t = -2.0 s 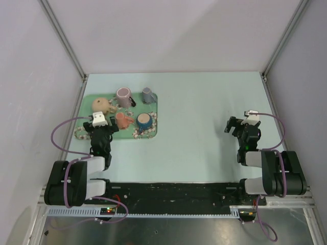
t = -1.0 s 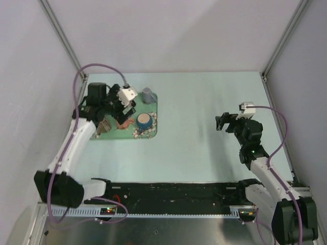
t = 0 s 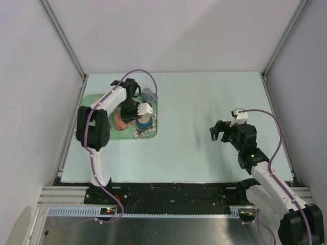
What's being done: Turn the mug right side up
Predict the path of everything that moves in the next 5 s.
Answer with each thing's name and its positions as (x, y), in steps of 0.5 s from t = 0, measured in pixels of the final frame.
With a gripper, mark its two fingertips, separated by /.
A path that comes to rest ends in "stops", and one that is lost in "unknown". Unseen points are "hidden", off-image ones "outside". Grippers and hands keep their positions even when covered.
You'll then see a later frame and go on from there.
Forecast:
salmon orange mug: (122, 121) (121, 116) (129, 102) (139, 94) (149, 85) (194, 88) (250, 118) (252, 124) stops
robot's left gripper: (128, 119)/(128, 123) (127, 117)/(127, 118) (134, 75)/(135, 75) (148, 76)/(148, 77) (151, 75)/(152, 75) (126, 61)/(141, 74) (110, 87)/(119, 102) (125, 116)/(136, 125) (133, 129)/(145, 134) (136, 129)/(143, 131) (140, 127)/(141, 127)
robot's right gripper: (211, 128)/(227, 127) (210, 125)/(226, 124) (179, 104)/(191, 101) (159, 85)/(163, 83) (148, 84)/(148, 84) (187, 87)/(189, 87) (245, 117)/(247, 118) (247, 124)/(248, 125) (241, 123)/(253, 127) (245, 111)/(260, 117) (240, 104)/(256, 110)

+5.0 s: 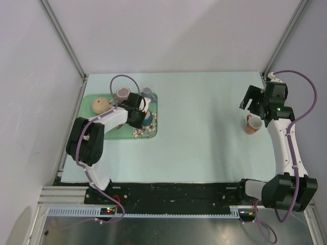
dark blue mug: (146, 118) (152, 88) (159, 65) (163, 70) (173, 70) (193, 91) stops
robot's left gripper: (140, 127)/(141, 127) (149, 100)/(149, 100) (159, 81)/(159, 81) (161, 84)/(161, 84) (138, 80)/(152, 85) (113, 100)/(128, 109) (113, 114)/(117, 129) (110, 112)/(111, 128) (131, 94)/(129, 109) (135, 98)/(131, 107) (130, 102)/(130, 103)
robot's right gripper: (241, 104)/(257, 110) (189, 99)/(202, 100) (171, 76)/(175, 79) (162, 65)/(162, 66) (167, 68)/(167, 69) (187, 91)/(187, 91) (188, 96)/(188, 96) (185, 96)/(198, 94) (187, 82)/(201, 78) (197, 93)/(212, 91) (198, 92)/(212, 91)

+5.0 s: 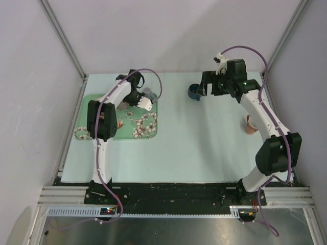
pink mug with black handle: (124, 101) (130, 79) (146, 80) (147, 97) (142, 132) (142, 152) stops
round tan mug: (102, 106) (102, 106) (102, 106) (102, 106) (102, 106) (102, 106) (102, 106) (103, 106) (108, 100) (122, 80) (139, 80)
robot's left gripper: (130, 102)/(130, 103) (137, 71)/(138, 72) (149, 66)/(150, 66) (142, 58)/(153, 66) (90, 65)/(109, 68) (94, 93)/(105, 103) (108, 95)/(110, 109) (114, 102)/(114, 113) (114, 108)/(114, 110) (125, 68)/(126, 69) (144, 65)/(145, 67)
robot's right gripper: (198, 92)/(213, 90) (186, 90)/(199, 87) (156, 81)/(163, 78) (146, 89)/(146, 88) (138, 151)/(138, 149) (145, 161)/(145, 160) (144, 166)/(143, 154) (139, 153)/(140, 137) (151, 143)/(156, 128) (157, 104)/(169, 95) (164, 81)/(172, 75)

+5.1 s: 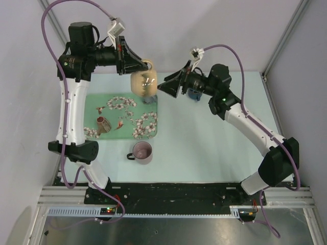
round tan mug: (144, 82) (152, 87) (175, 118) (191, 143) (194, 153) stops
brown striped mug: (104, 125) (104, 125) (104, 125) (104, 125) (104, 125) (104, 125) (104, 125) (104, 125) (104, 124) (104, 122) (127, 104)
robot's left gripper: (148, 65)/(148, 67) (155, 71)/(155, 73) (131, 62)/(145, 71) (120, 82)/(129, 96) (86, 108)/(101, 114) (81, 117)/(98, 119) (94, 116)/(106, 125) (96, 113)/(101, 127) (100, 117)/(106, 128) (101, 119)/(105, 126) (119, 95)/(125, 100)
robot's right gripper: (158, 86)/(164, 79) (148, 86)/(148, 85) (179, 105)/(181, 105) (203, 151)/(206, 151) (201, 154)/(206, 153) (194, 155)/(211, 148) (200, 149)/(218, 143) (200, 149)/(218, 144) (198, 148)/(216, 143) (199, 147)/(217, 143) (194, 126)/(212, 119)

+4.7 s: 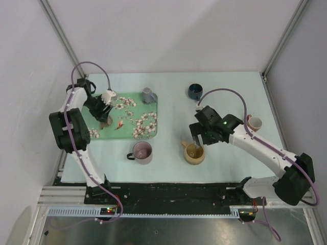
brown striped mug: (105, 120) (141, 93) (164, 84) (171, 90) (172, 88) (169, 90) (166, 92) (143, 105) (113, 122) (96, 139) (91, 150)
robot's left gripper: (103, 116)/(107, 122) (136, 80)/(142, 85) (164, 82)/(165, 87) (172, 90)/(171, 95) (158, 74)/(166, 87) (159, 87)/(158, 105) (162, 92)/(161, 100) (155, 94)/(155, 94) (110, 122)/(110, 122) (86, 146)/(86, 146) (87, 157)/(87, 157)
robot's right gripper: (198, 144)/(216, 139) (190, 111)/(207, 102) (178, 91)/(189, 76) (171, 87)/(174, 82) (180, 87)/(180, 87) (187, 95)/(187, 95) (174, 94)/(175, 94) (165, 95)/(173, 95) (159, 97)/(175, 96) (152, 98)/(168, 93) (145, 101)/(160, 94)

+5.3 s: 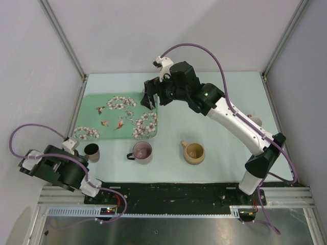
gray-blue mug: (149, 96) (149, 96) (149, 96) (149, 96) (149, 96) hidden hidden hidden (163, 74) (172, 85) (171, 84)
robot's left gripper: (87, 159)/(87, 159) (84, 161)/(90, 166) (69, 147)/(81, 158) (99, 103)/(108, 117) (156, 84)/(154, 99) (154, 95)/(149, 104) (152, 97)/(151, 99) (157, 87)/(157, 87) (166, 62)/(166, 62) (177, 72)/(177, 72) (174, 62)/(177, 82)
robot's right gripper: (142, 102)/(157, 94) (142, 102)/(157, 93) (148, 99)/(164, 92) (178, 103)/(193, 100) (196, 121)/(212, 119) (201, 128)/(217, 127) (203, 127)/(219, 126) (204, 122)/(219, 121) (194, 95)/(205, 96) (179, 84)/(184, 82) (178, 87)/(178, 87)

